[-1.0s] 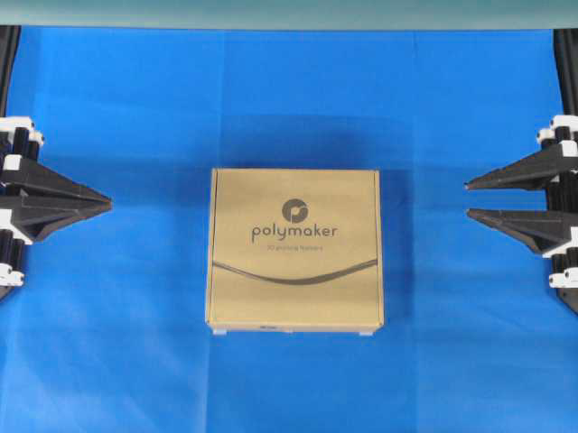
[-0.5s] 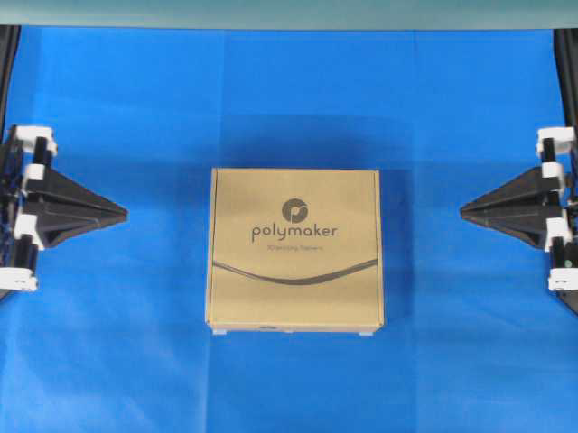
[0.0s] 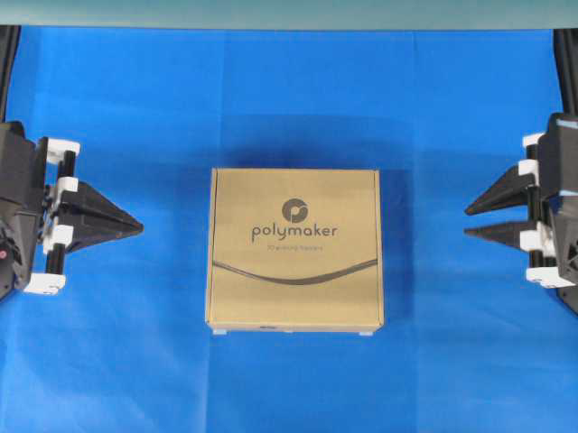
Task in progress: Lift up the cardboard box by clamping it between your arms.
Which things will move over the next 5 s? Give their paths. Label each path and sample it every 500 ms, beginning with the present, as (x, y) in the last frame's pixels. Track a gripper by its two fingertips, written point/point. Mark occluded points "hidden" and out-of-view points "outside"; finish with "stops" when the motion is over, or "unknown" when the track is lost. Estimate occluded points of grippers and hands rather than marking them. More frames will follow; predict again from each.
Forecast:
brown Polymaker cardboard box: (294, 249) (294, 249) (294, 249) (294, 249) (294, 249) (291, 249) (291, 246) (292, 242) (298, 229) (305, 215) (312, 200)
left gripper: (143, 226)/(143, 230) (155, 239)/(155, 243) (166, 253)/(166, 256) (183, 262)/(183, 264) (206, 262)/(206, 265) (211, 262)/(211, 265) (208, 256)/(208, 259) (203, 249)/(203, 252) (201, 234)/(201, 238) (200, 217)/(200, 222) (198, 201)/(198, 205)
right gripper: (465, 211)/(464, 232) (447, 228)/(447, 242) (430, 245)/(429, 252) (403, 255)/(403, 258) (382, 257)/(382, 261) (373, 260)/(373, 264) (376, 255)/(376, 258) (383, 248)/(383, 251) (397, 234)/(397, 238) (413, 220)/(413, 224) (429, 205)/(429, 209)

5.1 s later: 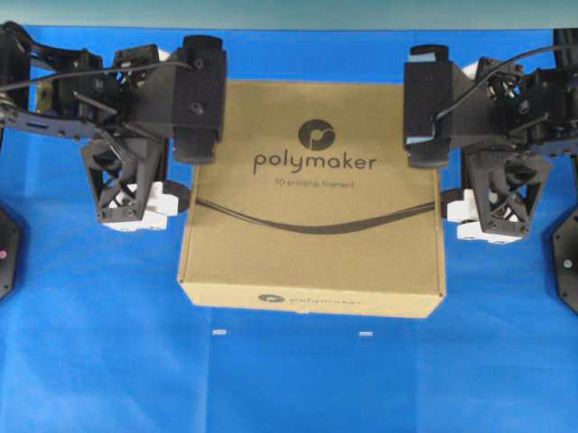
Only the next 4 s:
brown Polymaker cardboard box: (313, 198) (315, 185) (314, 190) (311, 206) (306, 221) (303, 236) (299, 242) stops
left gripper: (198, 198)/(198, 202) (193, 182)/(193, 187) (199, 189)/(199, 193) (208, 206)/(208, 211) (214, 224)/(214, 228) (219, 241)/(219, 245) (218, 251)/(218, 254) (217, 252)/(217, 256) (184, 245)/(184, 248)
right gripper: (433, 202)/(433, 207) (439, 191)/(439, 195) (430, 198)/(430, 203) (413, 216)/(413, 221) (397, 232)/(397, 236) (386, 243)/(386, 246) (378, 248)/(378, 252) (378, 247)/(378, 251) (407, 237)/(407, 239)

